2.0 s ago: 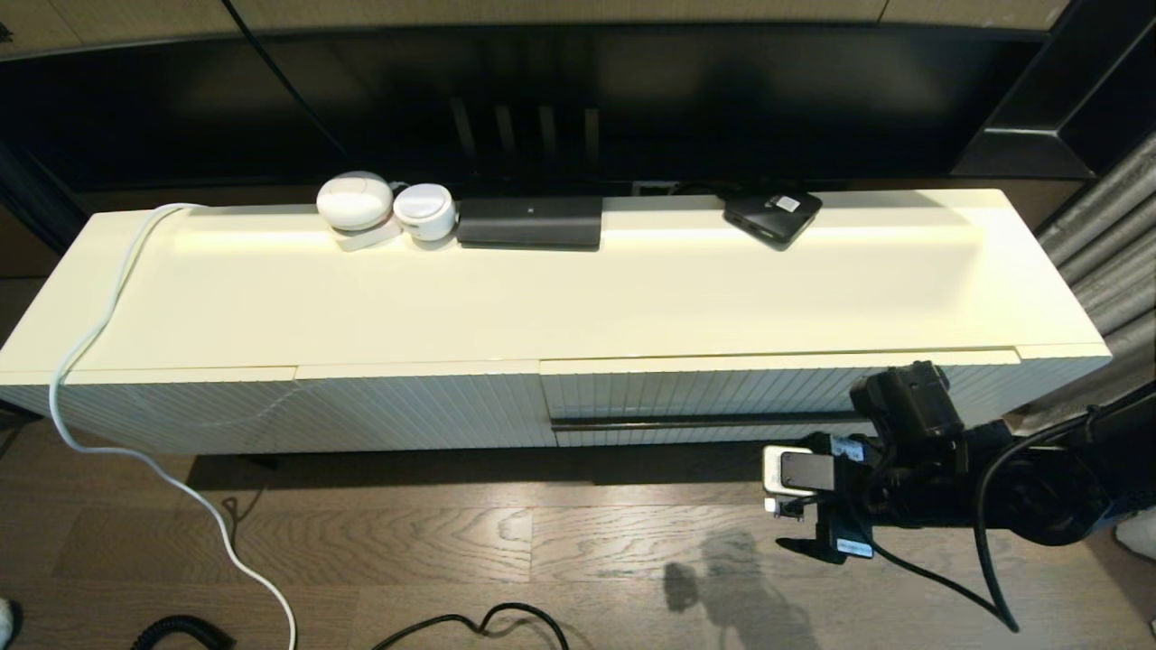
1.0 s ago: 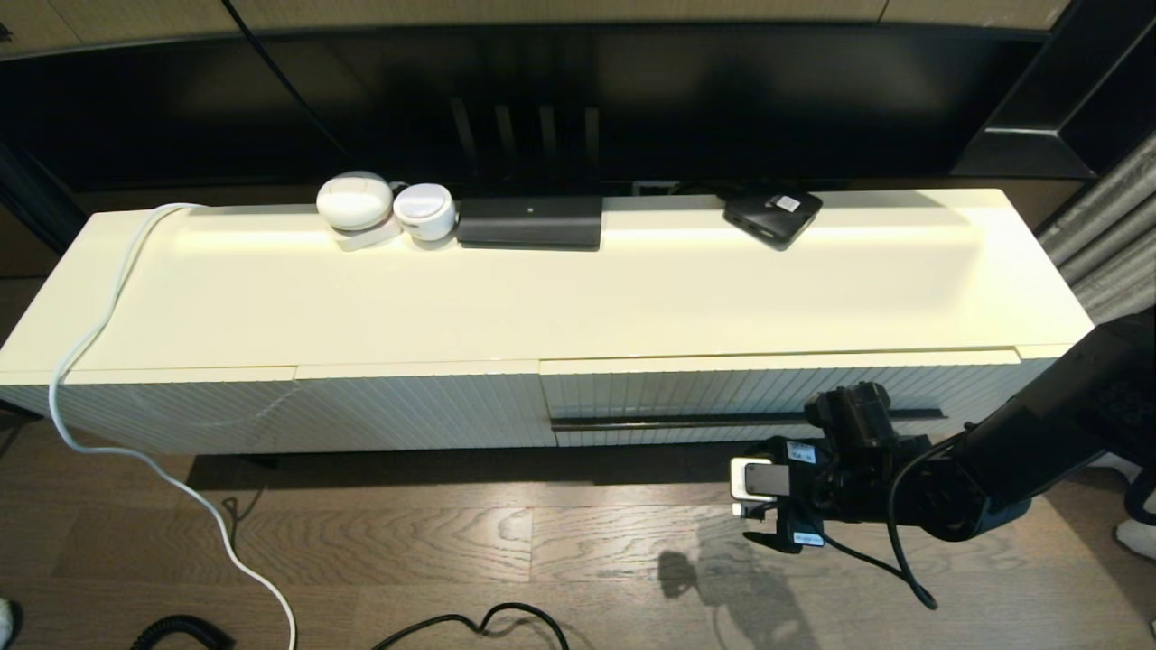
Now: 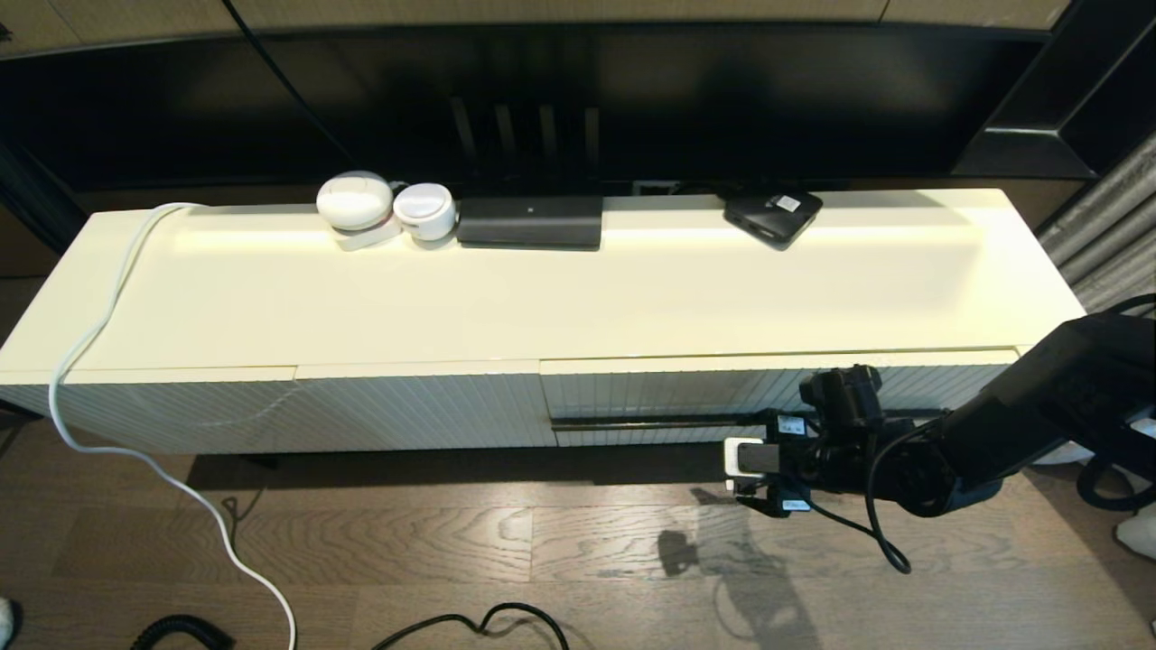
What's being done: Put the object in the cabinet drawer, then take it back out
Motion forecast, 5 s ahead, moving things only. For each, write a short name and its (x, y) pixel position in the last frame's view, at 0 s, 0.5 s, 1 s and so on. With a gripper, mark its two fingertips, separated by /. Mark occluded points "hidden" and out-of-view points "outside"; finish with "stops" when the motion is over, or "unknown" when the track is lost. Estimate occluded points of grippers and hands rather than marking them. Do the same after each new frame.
cream cabinet drawer: (769, 388) (769, 388) (769, 388) (770, 389) (772, 399) (774, 409) stops
robot's right gripper: (739, 500)/(739, 425) (741, 491)/(742, 419) (739, 489)/(741, 419) (740, 493)/(742, 422) (746, 513)/(746, 440) (755, 538)/(752, 462) (763, 542)/(759, 463) (796, 539)/(793, 450) (921, 579)/(918, 536) (981, 568)/(981, 565) (887, 464)/(887, 462)

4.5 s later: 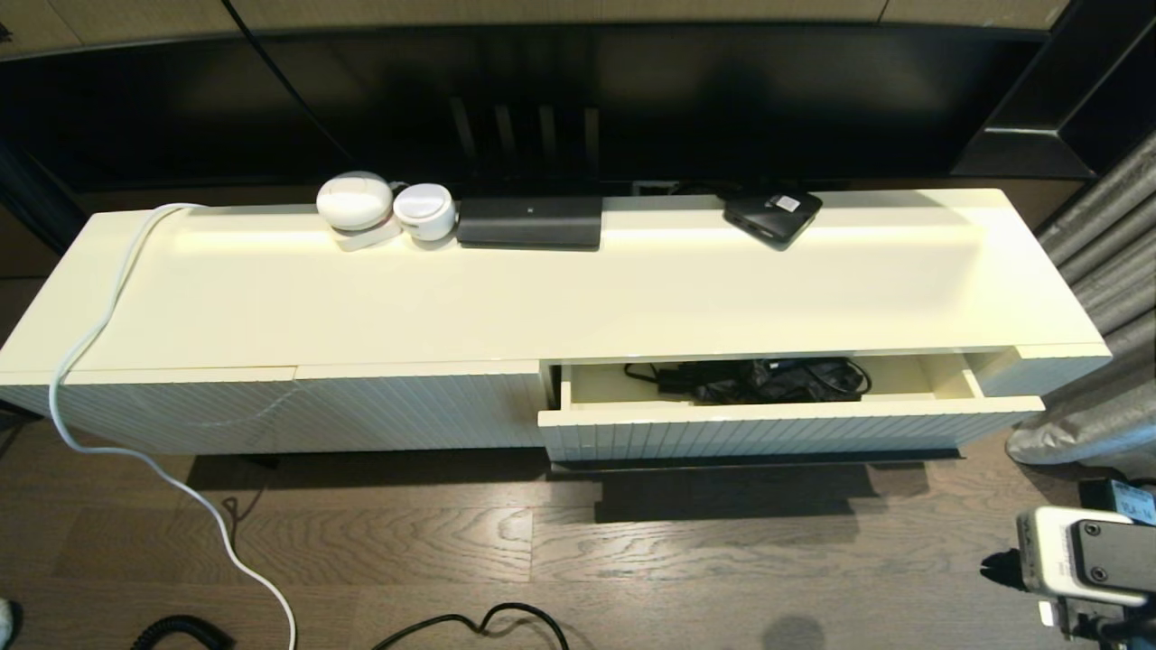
cream cabinet drawer: (775, 410) (775, 410) (775, 410) (775, 410) (775, 410) (775, 410) (777, 416) (779, 424) (781, 429) (784, 436) (787, 445)
black folded umbrella: (762, 379) (762, 379) (762, 379) (762, 379) (762, 379) (762, 379) (766, 388) (771, 399) (775, 408) (779, 420) (784, 434)
short black USB cable: (793, 370) (793, 370) (793, 370) (793, 370) (793, 370) (793, 370) (795, 377) (798, 387) (799, 394) (802, 404) (805, 417)
robot's right gripper: (985, 574)/(985, 571) (890, 469)/(891, 467) (859, 430)/(859, 428) (844, 421)/(845, 419) (826, 405)/(826, 403) (822, 394)/(822, 392) (823, 410)/(823, 408) (826, 430)/(826, 428) (837, 451)/(837, 449) (851, 479)/(851, 477) (860, 506)/(859, 504)

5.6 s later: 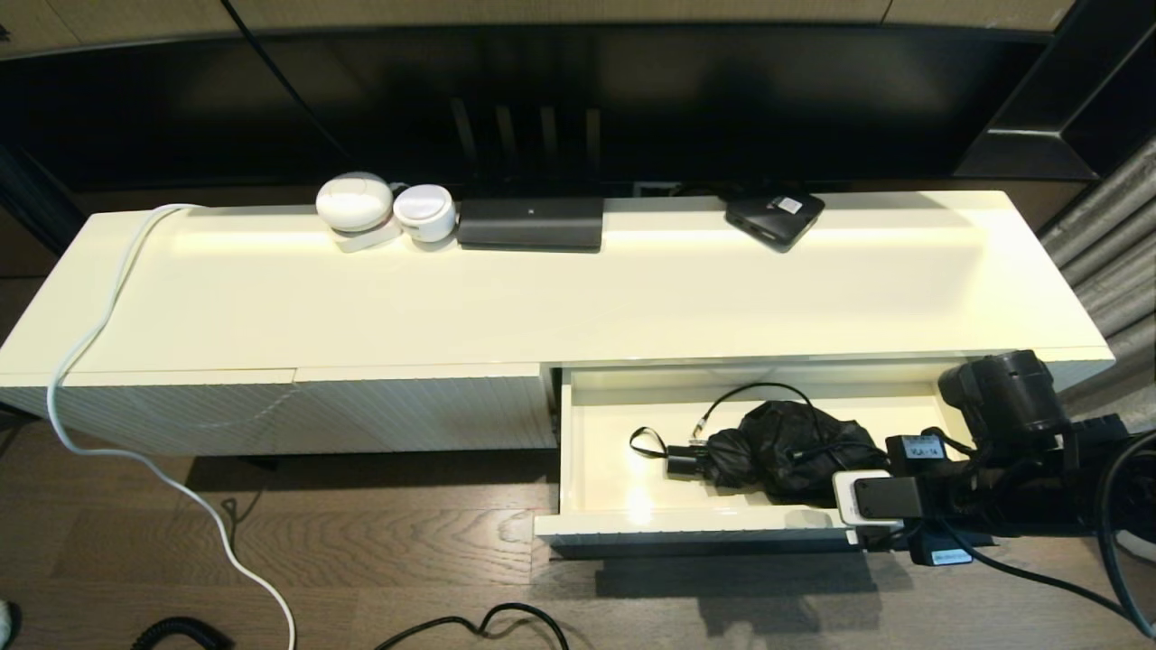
robot's right gripper: (870, 532)/(869, 530) (873, 538)/(873, 536) (868, 520)/(868, 518) (875, 485)/(874, 483) (908, 464)/(905, 440) (915, 493)/(905, 423) (913, 502)/(897, 416) (922, 505)/(896, 414) (904, 499)/(881, 412) (890, 494)/(869, 411) (886, 498)/(865, 415)

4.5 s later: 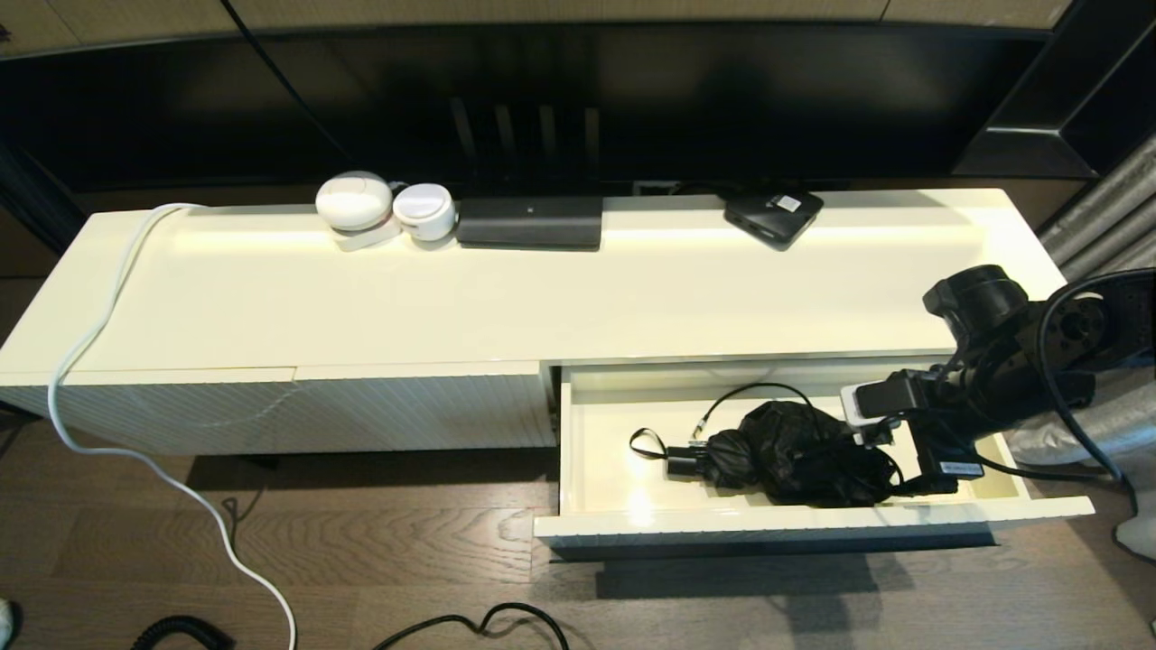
short black USB cable: (809, 433) (809, 433) (809, 433) (813, 435) (816, 437) (841, 416) (865, 396) (890, 372) (906, 327) (872, 268) (775, 261)
robot's right gripper: (890, 495)/(869, 411) (886, 498)/(865, 415) (879, 475)/(869, 436) (875, 467)/(874, 464) (878, 450)/(877, 447) (889, 434)/(888, 431) (920, 401)/(920, 397) (976, 378)/(976, 374) (1005, 338)/(1005, 334) (963, 275)/(964, 271) (844, 261)/(845, 257)

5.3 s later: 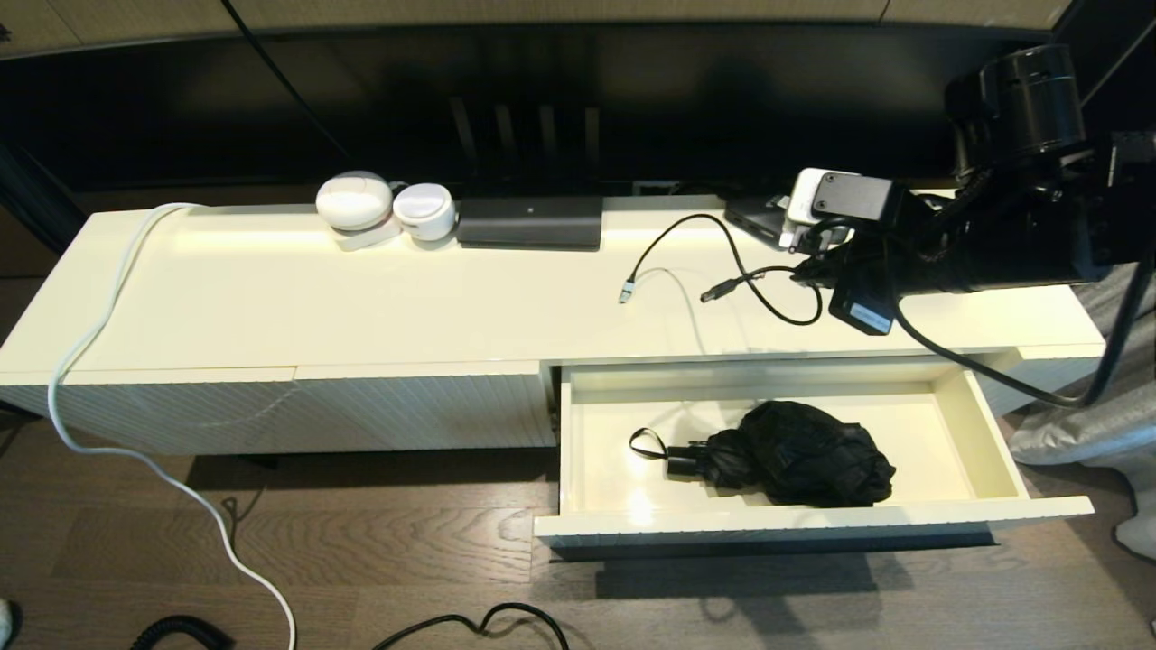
short black USB cable: (732, 269) (684, 291) (675, 301) (669, 310) stops
robot's right gripper: (796, 279)/(797, 275) (749, 299)/(750, 296) (736, 307)/(737, 304) (728, 328)/(743, 287) (747, 332)/(771, 266) (856, 383)/(876, 291) (948, 421)/(954, 367) (986, 466)/(986, 463) (941, 488)/(940, 485) (897, 493)/(896, 490) (867, 473)/(866, 471)

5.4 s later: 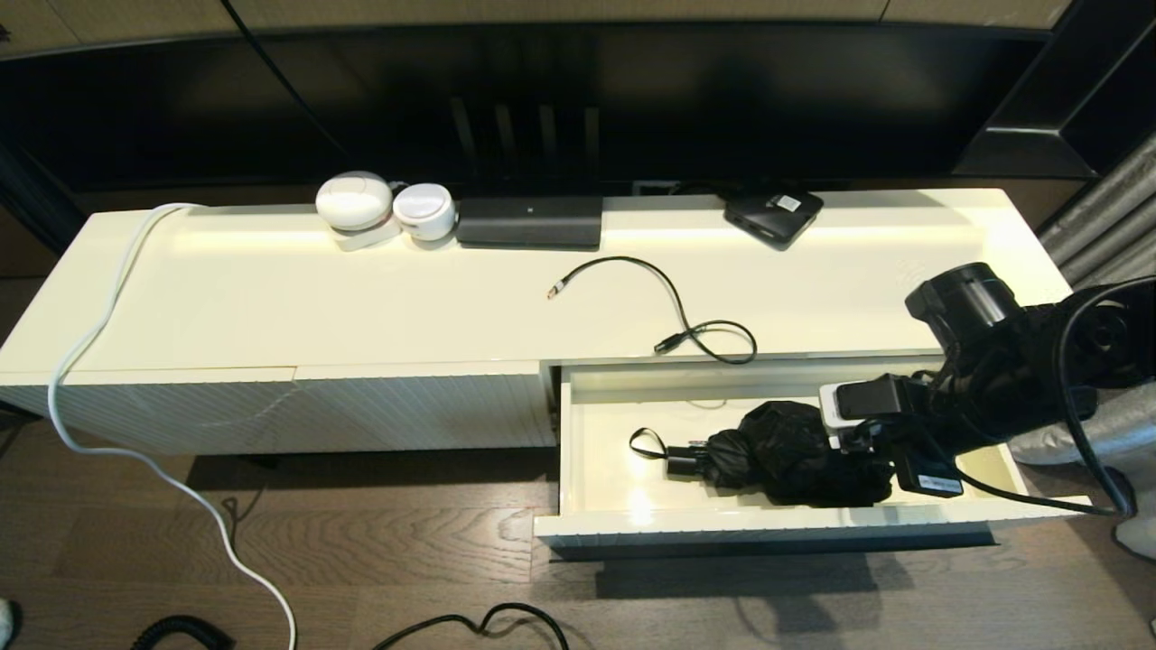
robot's right gripper: (852, 460)/(852, 458) (854, 462)/(847, 416) (855, 473)/(845, 403) (844, 481)/(833, 405) (844, 484)/(830, 406) (855, 490)/(835, 412) (844, 491)/(824, 416) (838, 497)/(820, 423) (831, 479)/(822, 444) (828, 467)/(827, 465) (845, 464)/(845, 461)

